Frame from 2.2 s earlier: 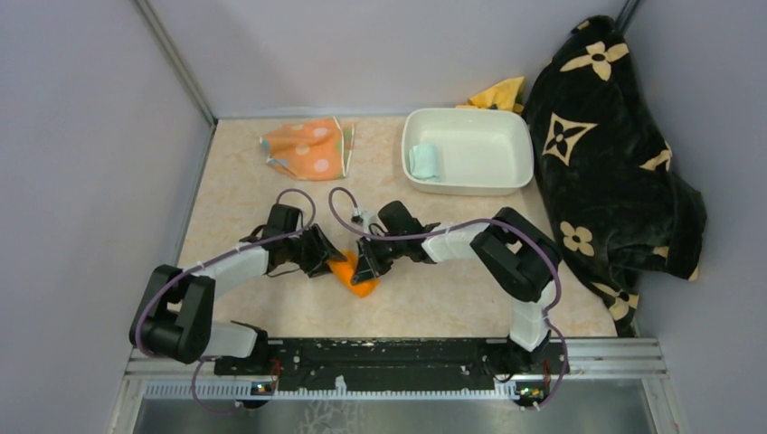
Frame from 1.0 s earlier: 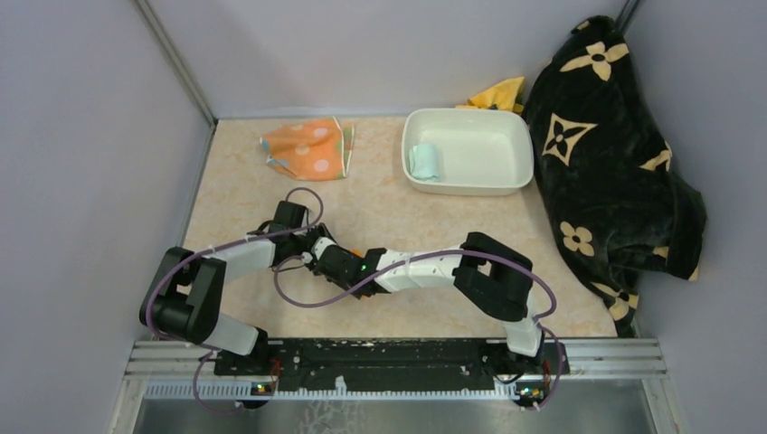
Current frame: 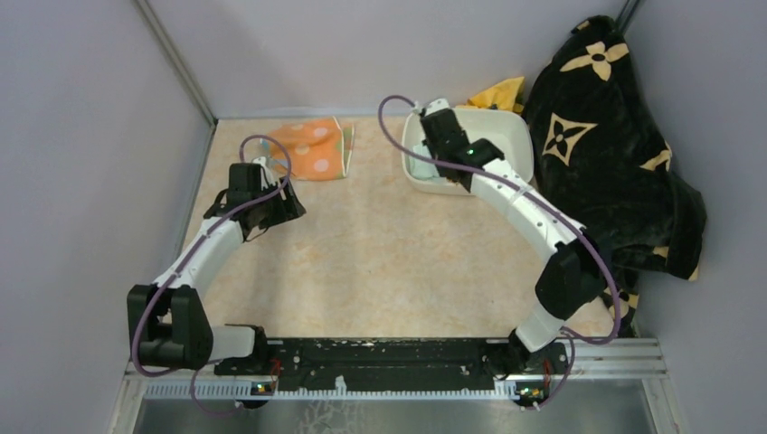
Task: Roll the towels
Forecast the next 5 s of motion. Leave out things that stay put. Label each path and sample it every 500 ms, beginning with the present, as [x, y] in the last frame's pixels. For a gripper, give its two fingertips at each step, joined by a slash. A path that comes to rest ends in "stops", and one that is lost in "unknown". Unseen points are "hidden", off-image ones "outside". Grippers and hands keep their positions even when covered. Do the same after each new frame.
plain orange towel: hidden [468, 146] [453, 165] [446, 164] stops
polka-dot towel: [309, 149] [309, 149] [309, 149] [309, 149] [309, 149] [309, 149] [317, 163] [342, 212] [348, 256] stops
robot's left gripper: [283, 217]/[304, 210] [282, 220]/[304, 214] [283, 221]/[304, 215] [283, 221]/[305, 215] [284, 221]/[306, 215] [287, 205]/[309, 199] [300, 163]/[317, 157] [332, 213]/[346, 211] [344, 259]/[366, 261] [326, 211]/[341, 212] [341, 208]/[353, 211]
robot's right gripper: [450, 162]/[456, 160] [472, 165]/[477, 163] [443, 172]/[447, 171] [435, 174]/[443, 173] [435, 175]/[450, 173] [442, 172]/[471, 171] [447, 212]/[477, 211] [440, 219]/[468, 219] [420, 238]/[444, 235] [413, 248]/[434, 244] [412, 256]/[432, 251]

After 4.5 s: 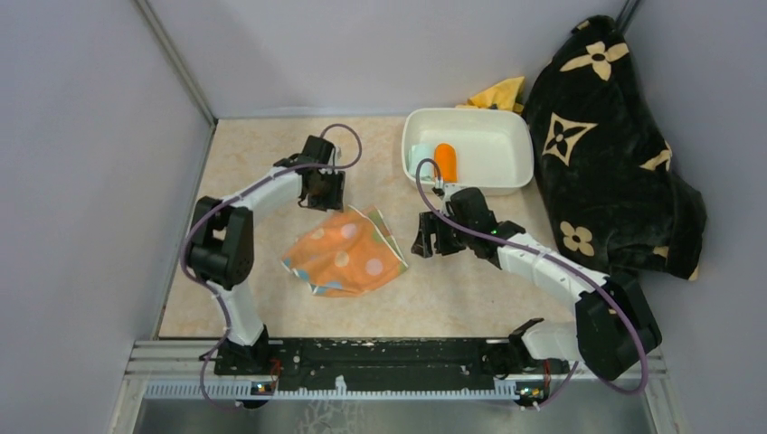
polka-dot towel: [345, 254] [345, 254] [345, 263] [344, 279] [344, 281] [354, 240] [373, 224] [392, 253] [409, 278] [409, 277] [412, 266]
robot's left gripper: [328, 210]/[342, 210] [341, 208]/[353, 211] [346, 215]/[346, 215] [336, 239]/[336, 239] [334, 244]/[334, 244] [317, 211]/[317, 211] [273, 150]/[273, 150] [277, 242]/[281, 241] [272, 252]/[287, 241] [309, 262]/[327, 255] [318, 239]/[337, 232]
robot's right gripper: [413, 249]/[434, 244] [412, 256]/[432, 251] [401, 237]/[420, 232] [372, 221]/[383, 216] [359, 227]/[364, 224] [410, 203]/[411, 203] [490, 168]/[491, 168] [500, 248]/[502, 250] [493, 255]/[509, 263] [467, 250]/[480, 255] [467, 245]/[481, 249]

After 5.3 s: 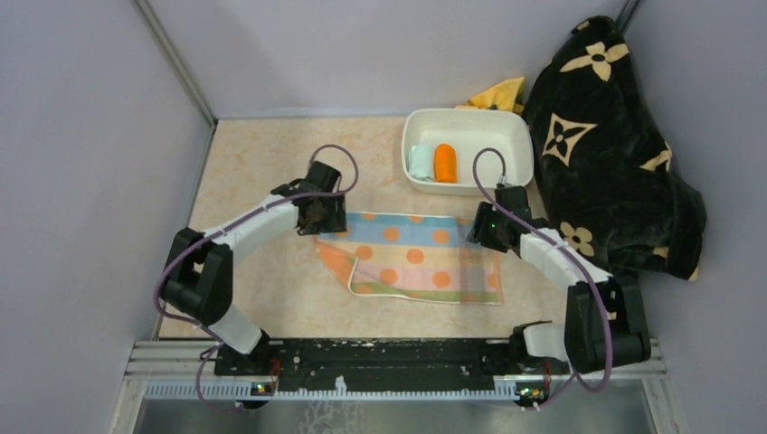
polka-dot towel: [412, 257] [412, 257] [412, 257] [408, 257] [406, 258] [404, 259] [400, 261] [397, 262] stops
robot's left gripper: [321, 231]/[343, 230] [341, 257]/[358, 263] [327, 265]/[339, 268] [288, 295]/[303, 292] [318, 271]/[332, 267] [298, 296]/[314, 287] [288, 231]/[307, 225] [304, 217]/[315, 217] [309, 220]/[317, 221] [308, 224]/[308, 224] [308, 224]/[308, 224]
robot's right gripper: [469, 238]/[485, 243] [467, 249]/[484, 254] [467, 261]/[485, 265] [469, 262]/[486, 267] [462, 257]/[480, 262] [463, 258]/[481, 262] [460, 238]/[478, 240] [461, 239]/[477, 240] [461, 238]/[478, 239] [463, 225]/[481, 221] [471, 221]/[479, 218]

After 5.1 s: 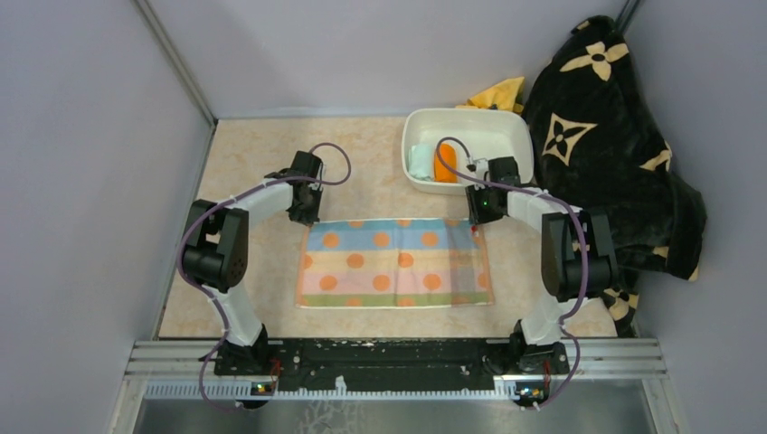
polka-dot towel: [394, 264] [394, 263] [394, 263] [394, 263] [396, 253] [399, 231] [399, 241] [398, 251] stops
robot's left gripper: [308, 224]/[308, 224] [308, 224]/[308, 224] [308, 224]/[308, 224] [308, 224]/[308, 224] [308, 222]/[308, 222] [307, 185]/[307, 185] [304, 214]/[304, 214] [304, 246]/[304, 246] [306, 254]/[307, 254] [294, 251]/[310, 246] [299, 270]/[315, 262]
robot's right gripper: [471, 221]/[479, 219] [475, 219]/[484, 217] [471, 217]/[477, 215] [473, 217]/[476, 216] [482, 218]/[483, 218] [492, 188]/[493, 188] [493, 209]/[494, 209] [490, 249]/[491, 249] [493, 253]/[495, 254] [486, 244]/[498, 248] [488, 258]/[499, 264]

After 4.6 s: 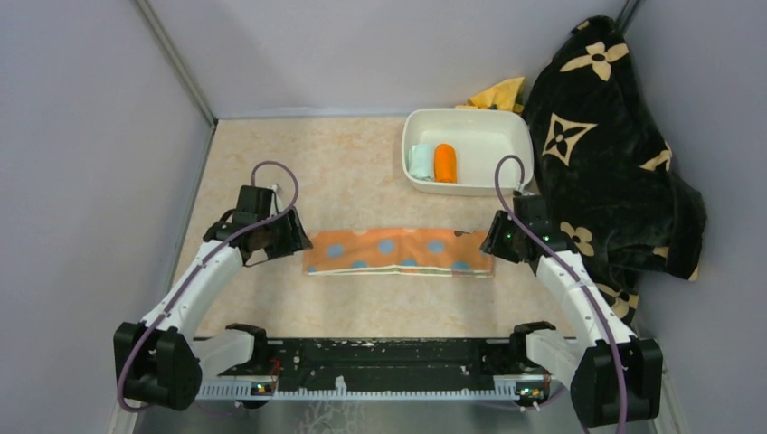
robot's left gripper: [294, 251]/[311, 245] [299, 271]/[315, 263] [300, 271]/[312, 265] [304, 270]/[311, 266] [304, 264]/[304, 264] [301, 263]/[301, 263] [286, 263]/[301, 257] [307, 226]/[320, 222] [315, 235]/[322, 231] [302, 230]/[317, 225] [292, 246]/[309, 241]
robot's right gripper: [484, 247]/[495, 251] [489, 264]/[500, 270] [488, 261]/[496, 266] [487, 263]/[494, 267] [497, 272]/[497, 272] [494, 281]/[495, 282] [496, 263]/[507, 269] [473, 242]/[484, 248] [473, 234]/[484, 238] [482, 230]/[497, 234] [485, 243]/[500, 247]

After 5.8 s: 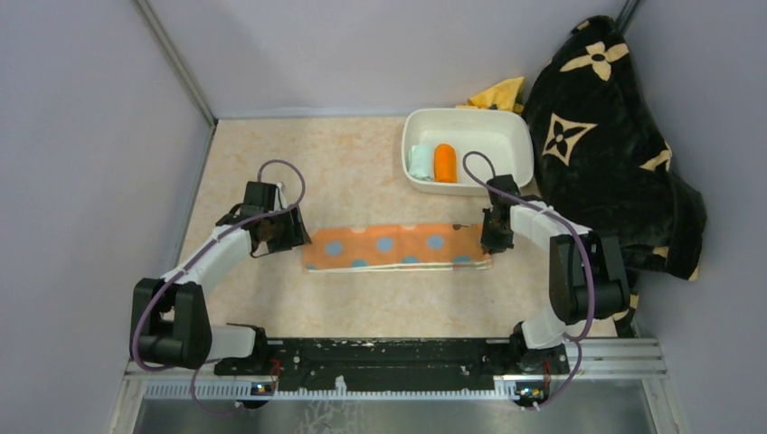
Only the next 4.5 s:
polka-dot towel: [398, 247] [414, 248] [405, 249] [395, 249] [391, 249] [390, 249] [391, 249] [388, 250] [384, 250] [376, 253]
robot's left gripper: [292, 246]/[310, 241] [306, 248]/[322, 241] [331, 255]/[344, 249] [338, 260]/[343, 258] [343, 260]/[346, 259] [344, 261]/[346, 260] [337, 263]/[341, 261] [330, 251]/[344, 247] [349, 262]/[354, 259] [337, 253]/[348, 246]
robot's right gripper: [487, 252]/[489, 252] [521, 240]/[522, 240] [452, 229]/[453, 229] [375, 242]/[376, 242] [359, 248]/[360, 248] [354, 250]/[355, 250] [344, 252]/[356, 251] [398, 236]/[412, 238] [417, 252]/[427, 255] [409, 232]/[417, 235]

